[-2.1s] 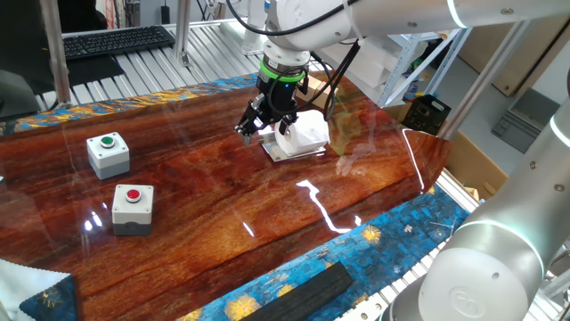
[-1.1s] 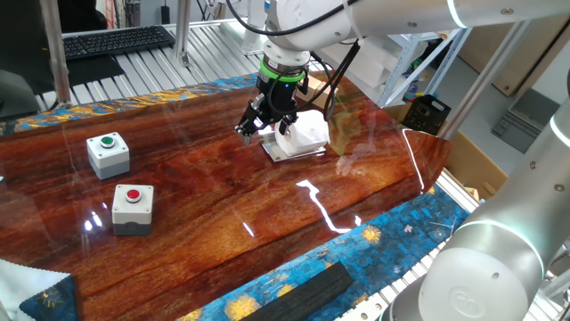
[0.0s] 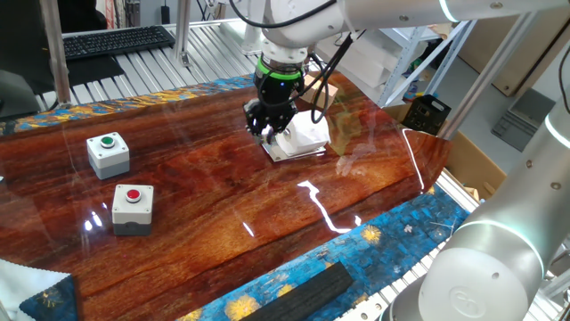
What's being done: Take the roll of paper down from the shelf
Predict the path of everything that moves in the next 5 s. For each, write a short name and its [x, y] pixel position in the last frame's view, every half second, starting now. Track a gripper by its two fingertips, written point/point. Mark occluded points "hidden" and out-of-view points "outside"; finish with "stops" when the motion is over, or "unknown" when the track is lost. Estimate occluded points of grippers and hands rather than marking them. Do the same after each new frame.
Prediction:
gripper: [256, 144]/[268, 143] [262, 145]/[262, 145] [263, 145]/[263, 145] [269, 145]/[269, 145] [276, 145]/[276, 145] [279, 140]/[279, 140] [278, 133]/[278, 133] [275, 129]/[280, 132] [275, 126]/[280, 129] stops

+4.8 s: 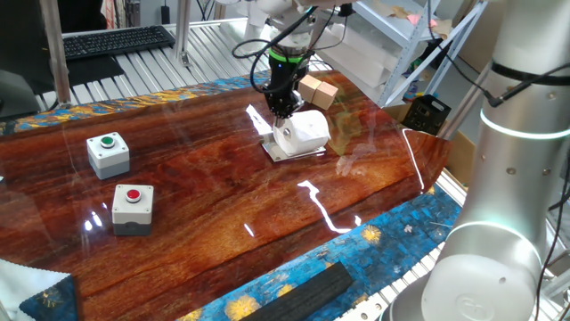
gripper: [279, 126]/[279, 126] [278, 126]/[278, 126] [278, 126]/[278, 126] [278, 127]/[278, 127] [279, 127]/[279, 127] [277, 126]/[278, 127] [273, 123]/[277, 126] [267, 117]/[279, 126] [263, 108]/[286, 124] [264, 102]/[284, 121] [264, 95]/[283, 113]

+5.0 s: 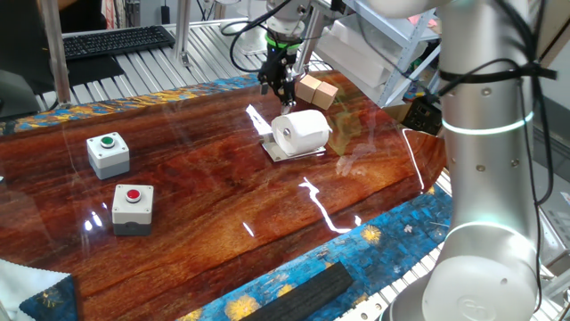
gripper: [264, 95]/[283, 113] [265, 92]/[284, 111] [264, 93]/[282, 111] [268, 101]/[277, 109] [271, 105]/[273, 107] [272, 106]/[272, 106] [272, 106]/[272, 106] [273, 106]/[273, 106] [272, 105]/[274, 107] [280, 101]/[289, 112] [287, 96]/[303, 117]

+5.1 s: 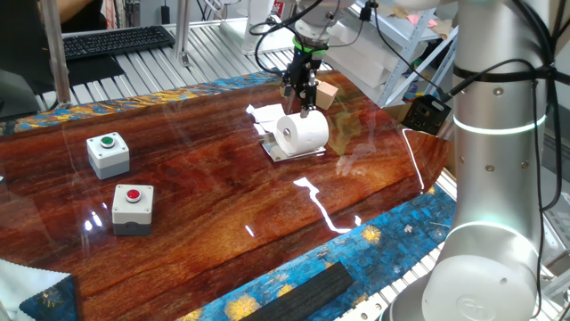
gripper: [287, 96]/[303, 117] [294, 103]/[311, 123] [297, 105]/[314, 126] [296, 109]/[313, 130] [295, 114]/[312, 135] [296, 114]/[312, 137] [296, 114]/[312, 137] [296, 114]/[312, 137] [296, 114]/[312, 137] [296, 114]/[312, 136] [296, 110]/[312, 129]

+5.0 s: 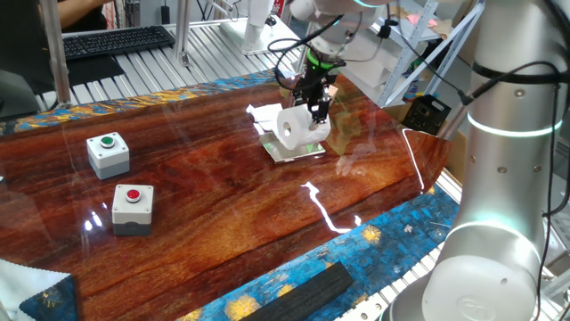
white paper roll: [303, 126] [302, 129] [300, 130] [297, 132] [291, 134] [285, 136] [277, 138] [271, 141] [267, 141] [271, 140] [278, 139]
gripper: [297, 111]/[312, 130] [296, 112]/[310, 131] [295, 114]/[309, 133] [293, 116]/[307, 136] [289, 119]/[302, 139] [280, 120]/[293, 140] [271, 121]/[284, 141] [265, 123]/[277, 145] [261, 122]/[273, 143] [266, 122]/[280, 142] [274, 119]/[288, 138]

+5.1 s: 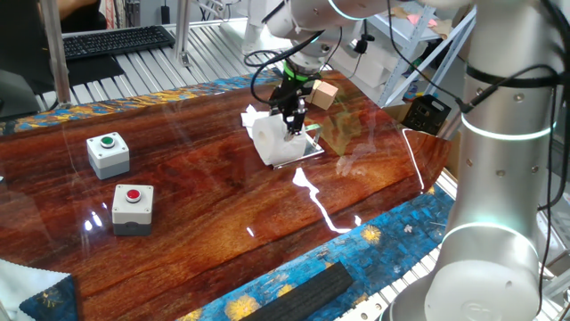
white paper roll: [280, 138] [278, 139] [275, 139] [273, 139] [272, 140] [265, 140] [256, 144] [250, 148] [248, 152] stops
gripper: [271, 119]/[285, 139] [268, 121]/[282, 141] [267, 121]/[281, 141] [266, 121]/[282, 141] [266, 121]/[282, 142] [256, 122]/[270, 143] [246, 126]/[260, 147] [243, 133]/[257, 155] [240, 134]/[258, 154] [237, 136]/[262, 152] [235, 139]/[264, 148]

